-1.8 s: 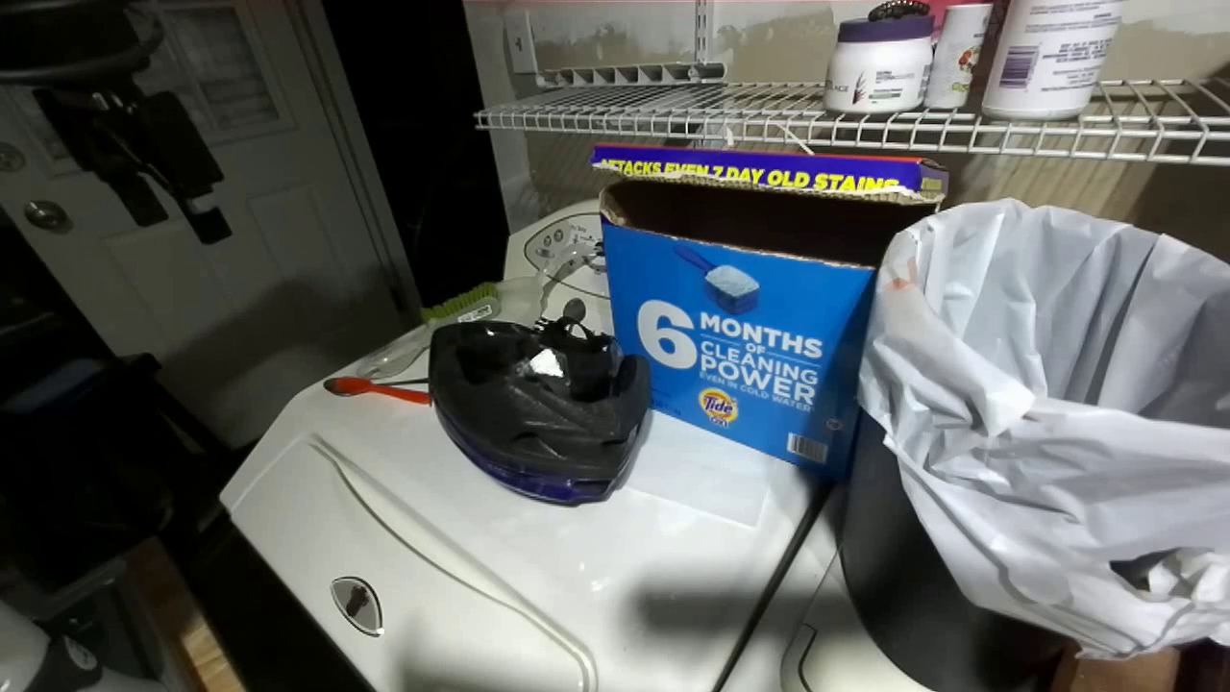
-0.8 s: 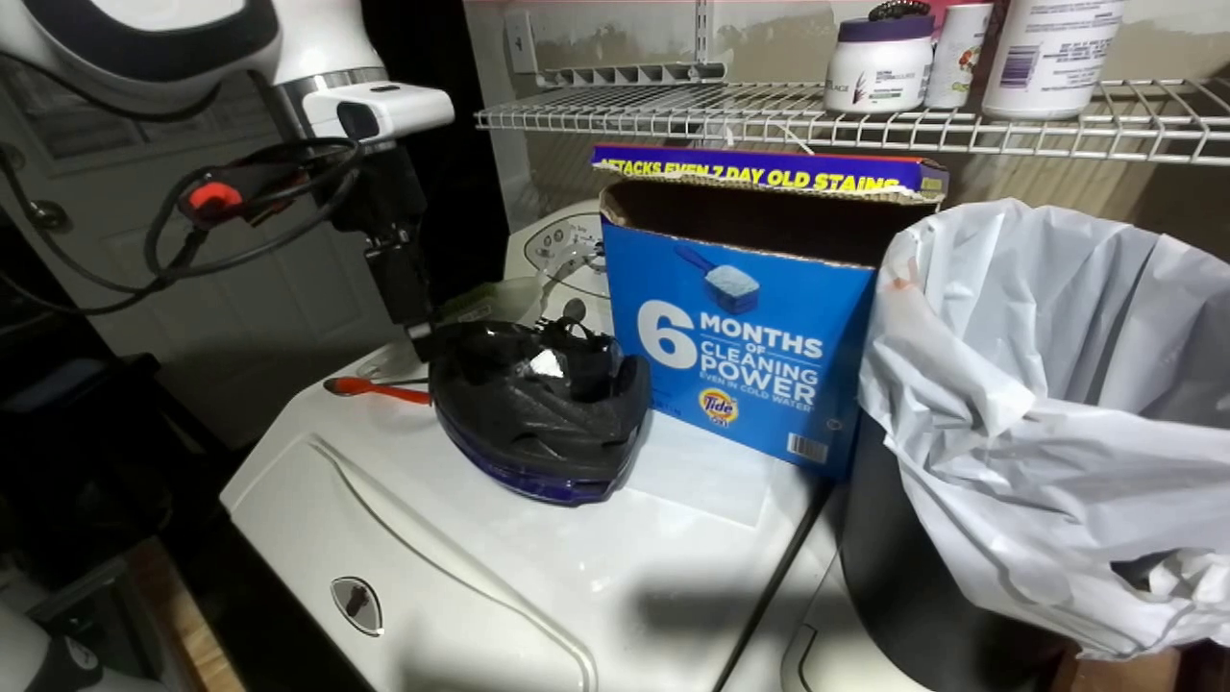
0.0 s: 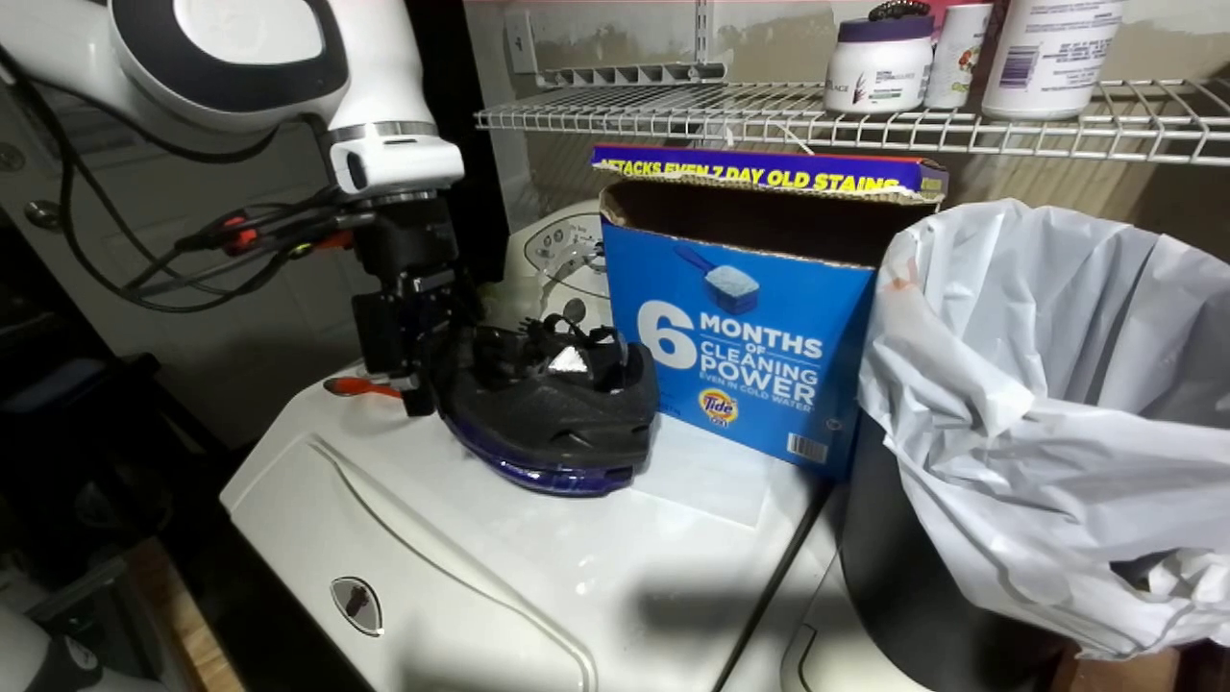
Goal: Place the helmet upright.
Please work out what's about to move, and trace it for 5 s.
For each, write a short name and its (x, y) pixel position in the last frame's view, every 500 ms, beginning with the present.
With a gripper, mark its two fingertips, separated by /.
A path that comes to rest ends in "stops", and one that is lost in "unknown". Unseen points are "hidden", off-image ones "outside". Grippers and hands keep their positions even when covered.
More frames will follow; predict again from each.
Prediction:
blue and black bicycle helmet: (548, 408) (555, 404) (555, 404) (535, 406) (489, 411) (483, 391) (500, 357) (506, 359) (488, 369) stops
gripper: (425, 412)/(471, 377) (471, 392)/(511, 349) (479, 421)/(516, 378) (494, 429)/(513, 406) (467, 397)/(476, 395) (472, 341)/(480, 350) (486, 270)/(494, 287) (491, 253)/(501, 275) (469, 266)/(480, 287) (444, 268)/(458, 288) (447, 274)/(462, 293)

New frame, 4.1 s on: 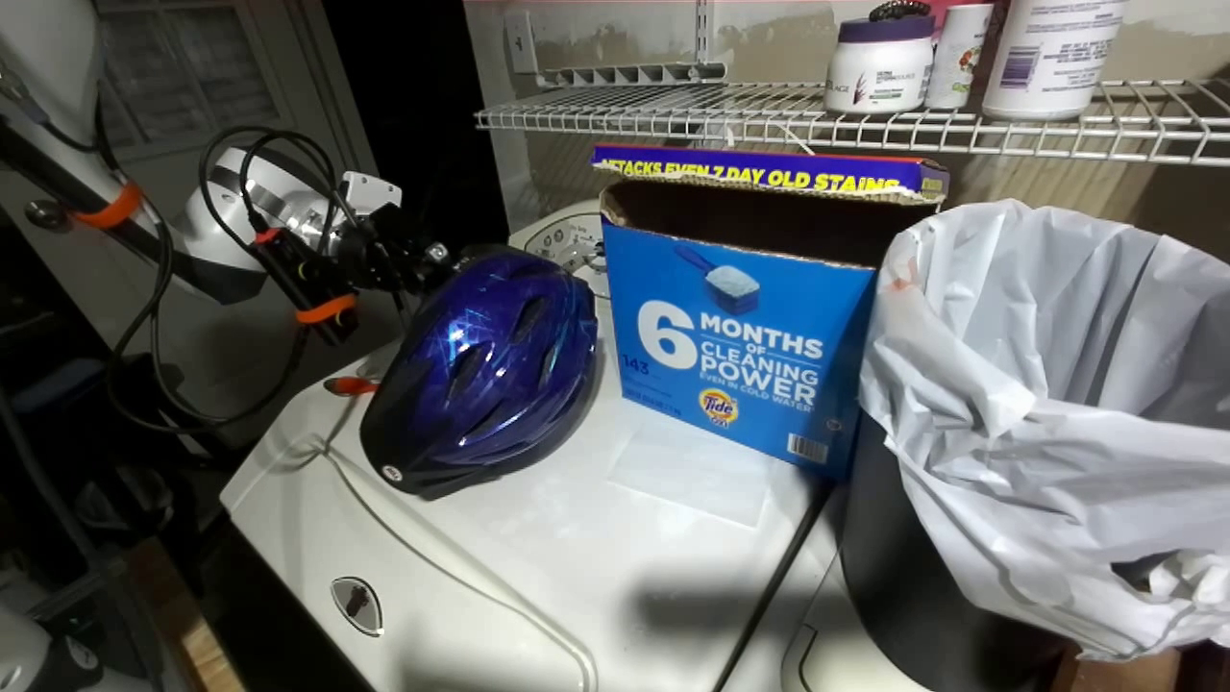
blue and black bicycle helmet: (482, 371) (481, 370) (480, 368) (478, 366) (476, 359) (474, 353) (470, 351) stops
gripper: (460, 265)/(472, 286) (444, 267)/(458, 287) (446, 275)/(460, 293) (432, 275)/(447, 292) (425, 271)/(440, 288) (422, 269)/(438, 285) (418, 266)/(438, 285) (406, 263)/(452, 310) (397, 254)/(444, 308) (407, 254)/(445, 302) (418, 262)/(444, 300)

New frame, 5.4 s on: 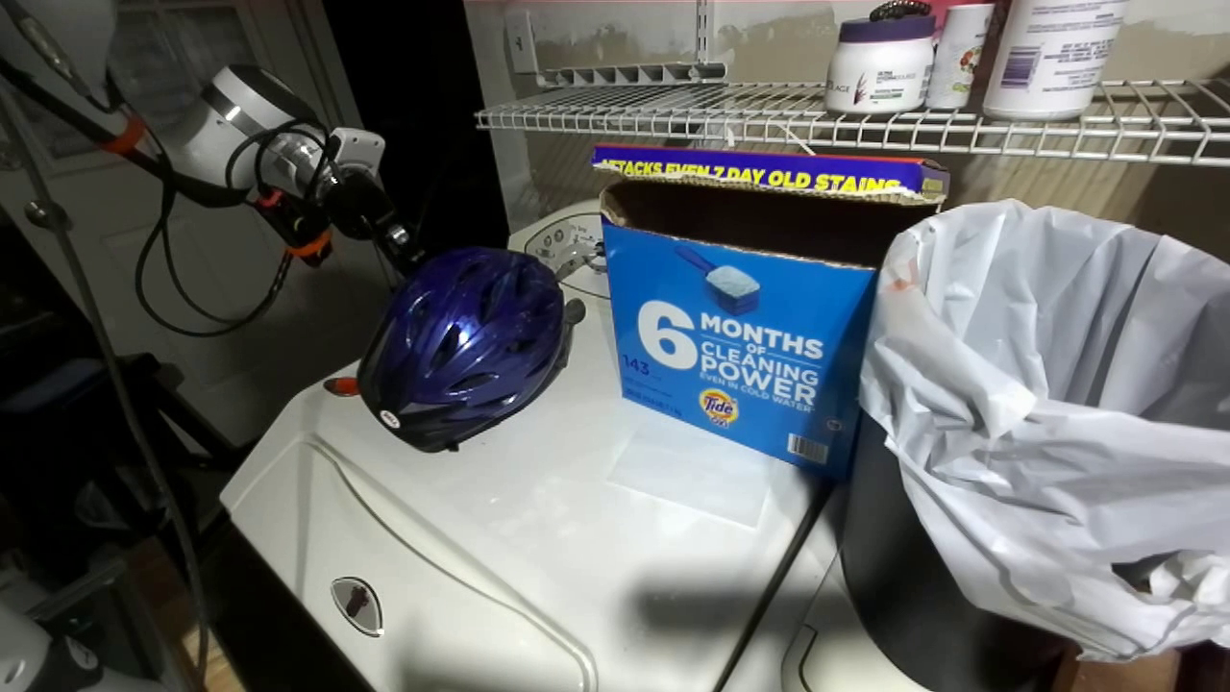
blue and black bicycle helmet: (463, 348) (463, 348) (463, 348) (463, 348) (463, 348) (447, 358) (432, 368) (417, 377) stops
gripper: (419, 257)/(436, 289) (424, 260)/(426, 280) (432, 234)/(420, 251) (472, 230)/(449, 244) (489, 260)/(457, 244) (487, 293)/(448, 265) (470, 305)/(427, 272) (464, 315)/(420, 282) (459, 304)/(412, 275) (412, 278)/(353, 269) (346, 290)/(284, 282)

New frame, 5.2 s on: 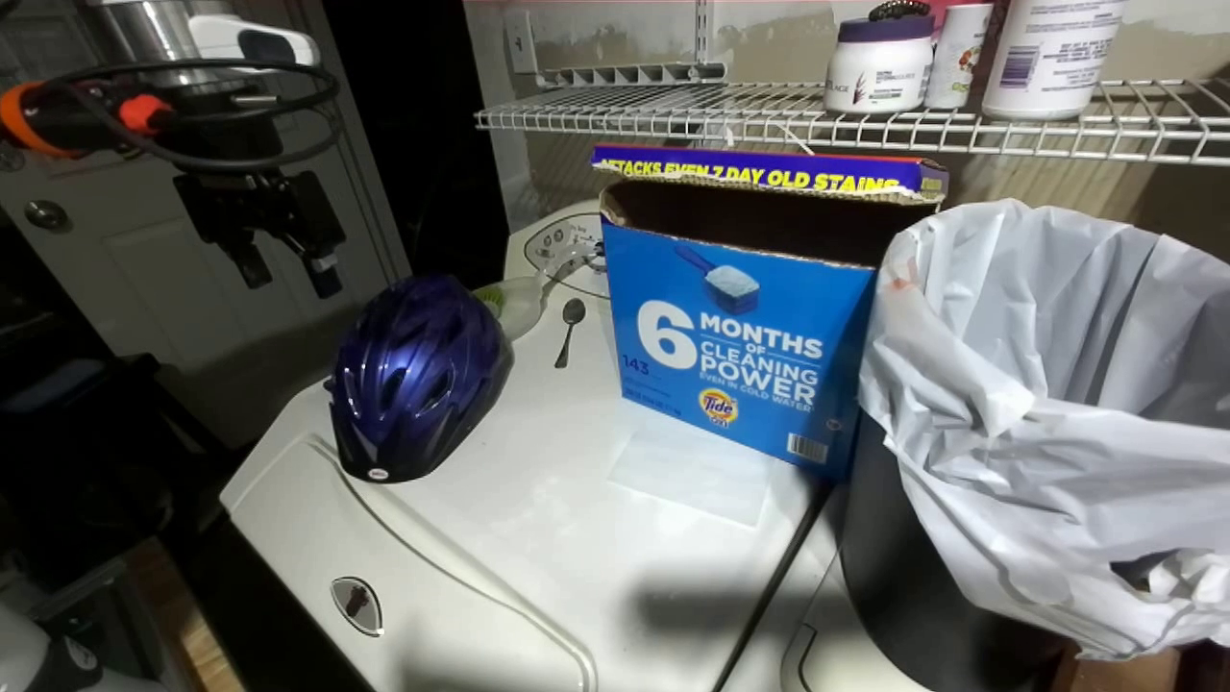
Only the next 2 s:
gripper: (331, 294)/(268, 286) (316, 284)/(252, 278) (319, 248)/(258, 247) (333, 227)/(273, 229) (338, 214)/(279, 218)

